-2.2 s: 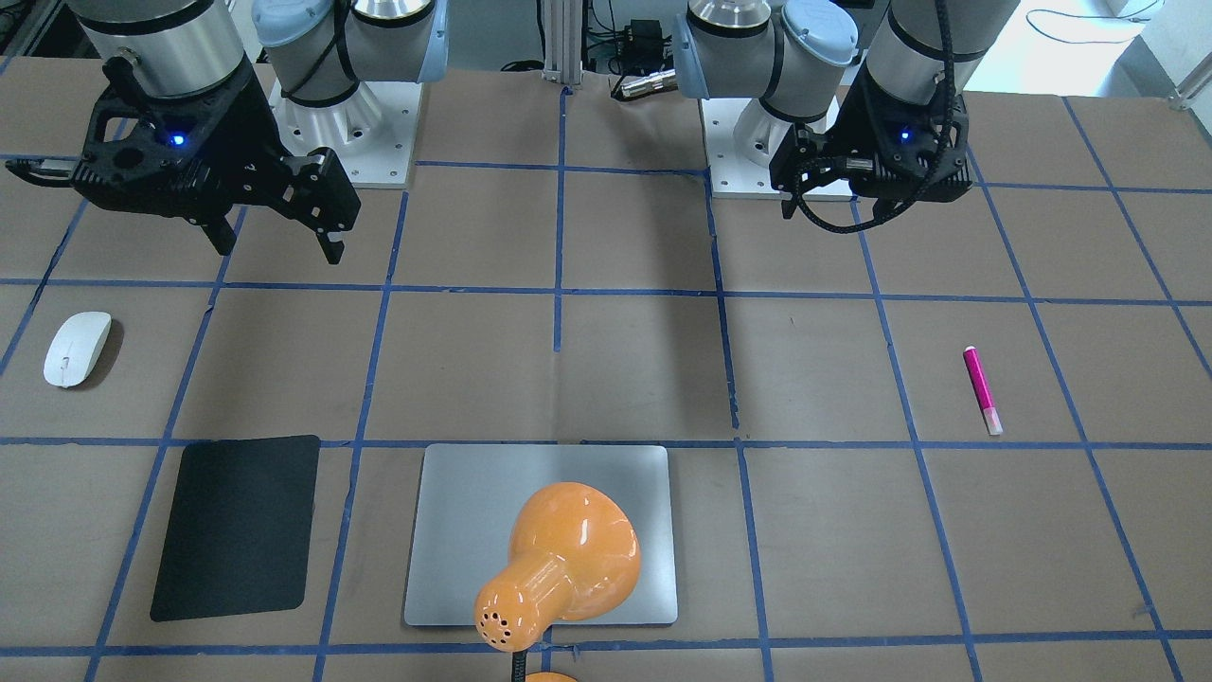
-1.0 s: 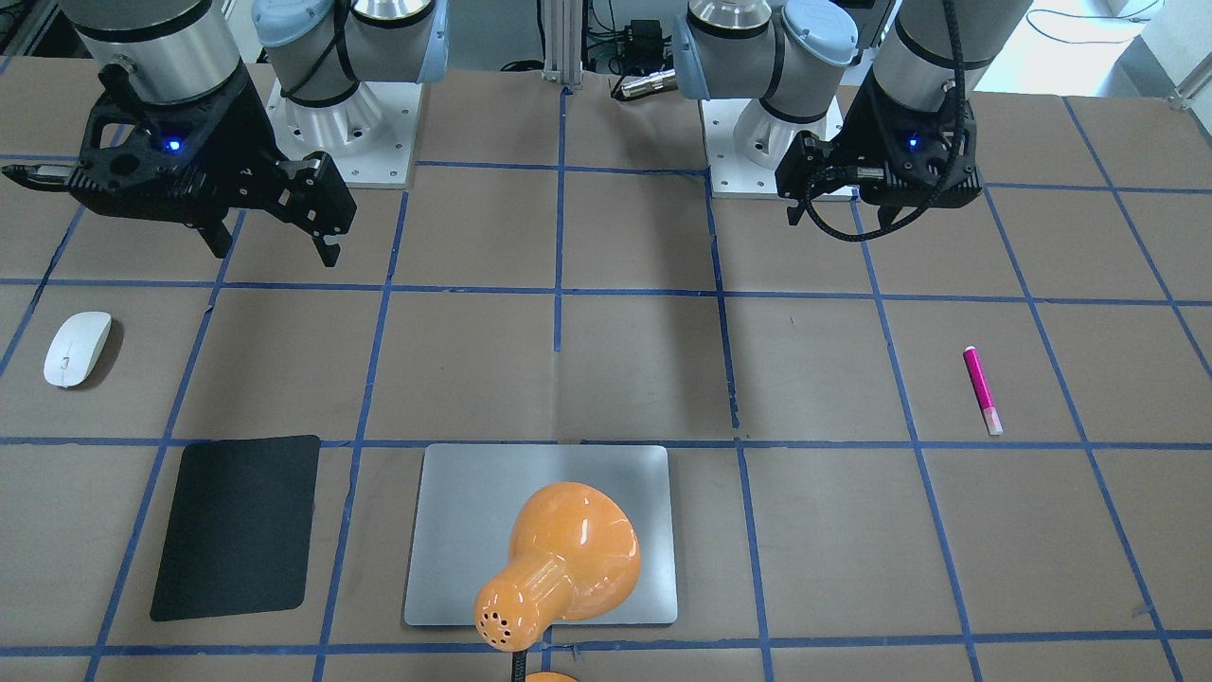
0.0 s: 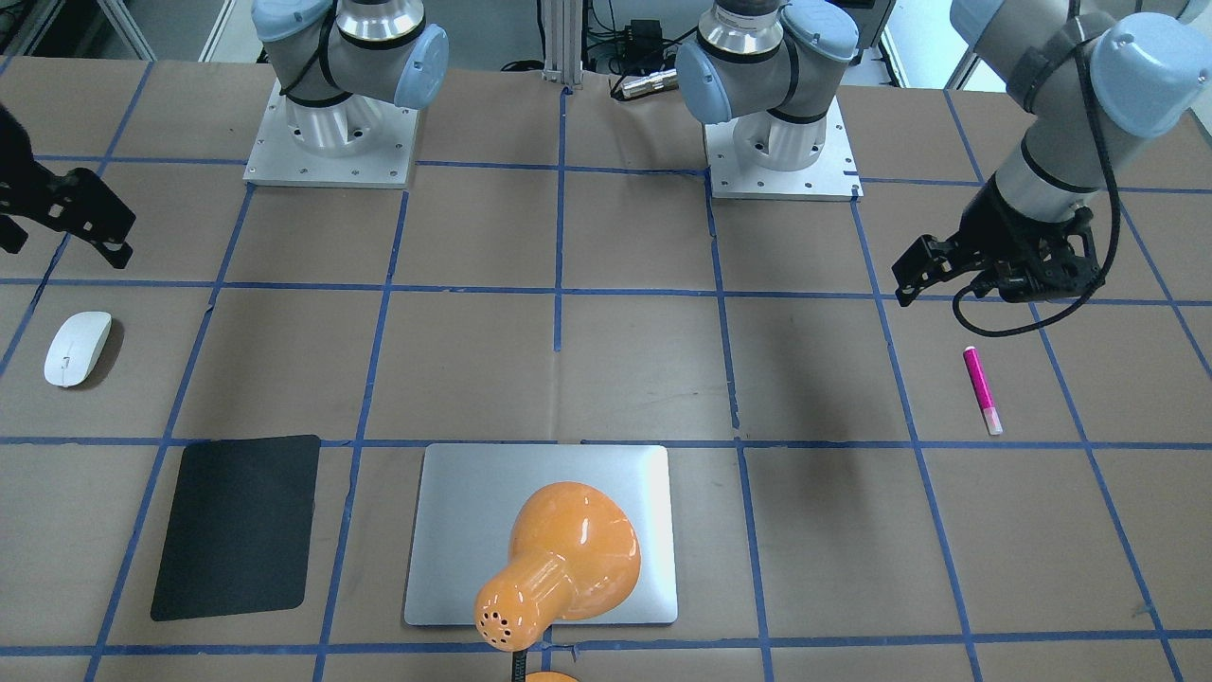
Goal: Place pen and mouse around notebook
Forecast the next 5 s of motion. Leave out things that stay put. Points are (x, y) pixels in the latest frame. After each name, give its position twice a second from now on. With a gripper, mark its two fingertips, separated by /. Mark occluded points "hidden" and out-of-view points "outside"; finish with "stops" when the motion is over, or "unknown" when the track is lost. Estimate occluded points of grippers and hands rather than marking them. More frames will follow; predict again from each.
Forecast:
white computer mouse: (78, 349) (78, 349) (78, 349) (76, 349) (73, 349) (70, 349) (88, 383) (127, 453) (172, 497) (214, 517) (222, 516)
pink pen: (981, 390) (981, 390) (981, 390) (981, 390) (981, 390) (981, 390) (986, 386) (996, 377) (960, 379) (881, 384) (770, 374)
robot's left gripper: (971, 293)/(902, 301) (1029, 327)/(962, 329) (1038, 351)/(977, 355) (1020, 371)/(962, 374) (1006, 384)/(956, 386) (992, 389)/(961, 390) (983, 388)/(973, 389) (999, 375)/(988, 376) (970, 377)/(961, 382) (878, 386)/(872, 394) (729, 374)/(724, 384)
robot's right gripper: (122, 264)/(25, 250) (68, 304)/outside (89, 335)/(21, 330) (108, 346)/(45, 342) (112, 347)/(51, 343) (104, 349)/(62, 346) (85, 359)/(41, 356) (126, 429)/(72, 432) (222, 500)/(170, 507) (249, 504)/(200, 505) (264, 507)/(217, 508)

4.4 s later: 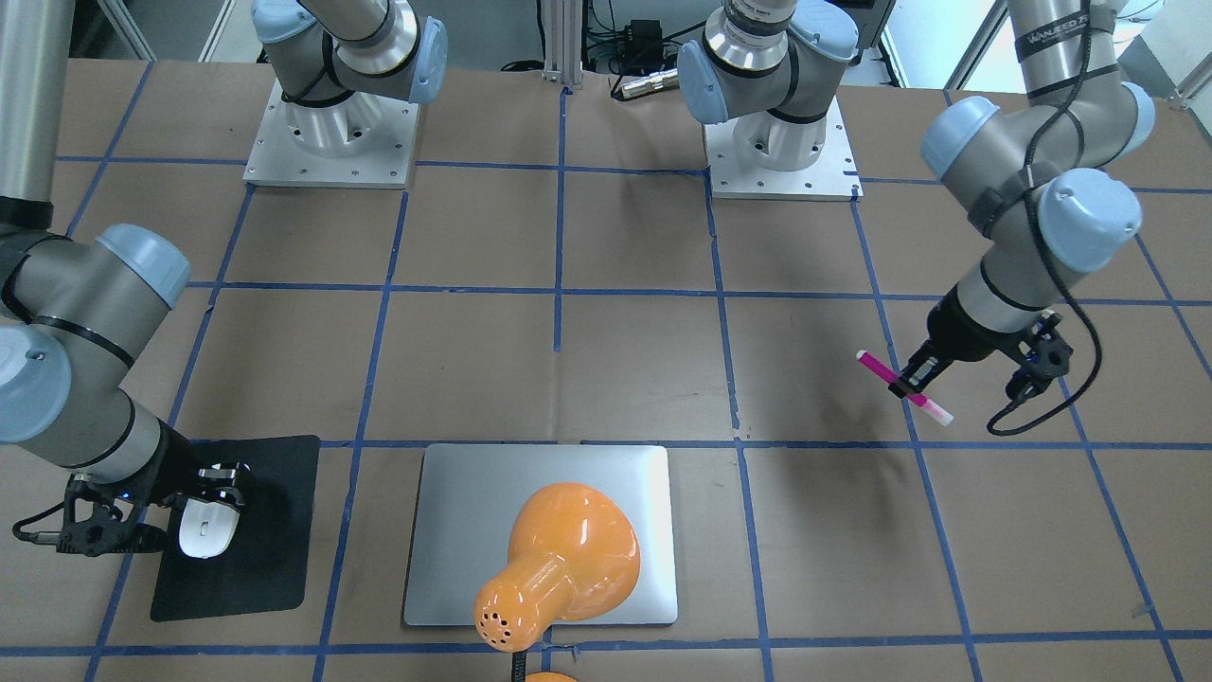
white computer mouse: (212, 517) (220, 517) (228, 516) stops
pink pen: (903, 386) (793, 376) (682, 365) (571, 355) (556, 370) (547, 381) stops
robot's left gripper: (903, 385)/(896, 392) (758, 379)/(753, 388) (644, 356)/(640, 366) (572, 352)/(569, 362) (549, 372)/(546, 382) (559, 369)/(552, 398) (608, 368)/(567, 416) (719, 375)/(656, 408) (850, 343)/(773, 353) (898, 270)/(817, 271) (890, 234)/(807, 235)
robot's right gripper: (246, 504)/(197, 506) (262, 506)/(214, 507) (267, 509)/(214, 510) (255, 499)/(186, 500) (227, 422)/(149, 418) (284, 312)/(199, 298) (334, 254)/(245, 238) (342, 247)/(248, 231) (338, 249)/(241, 236) (326, 248)/(225, 239) (328, 247)/(227, 238)

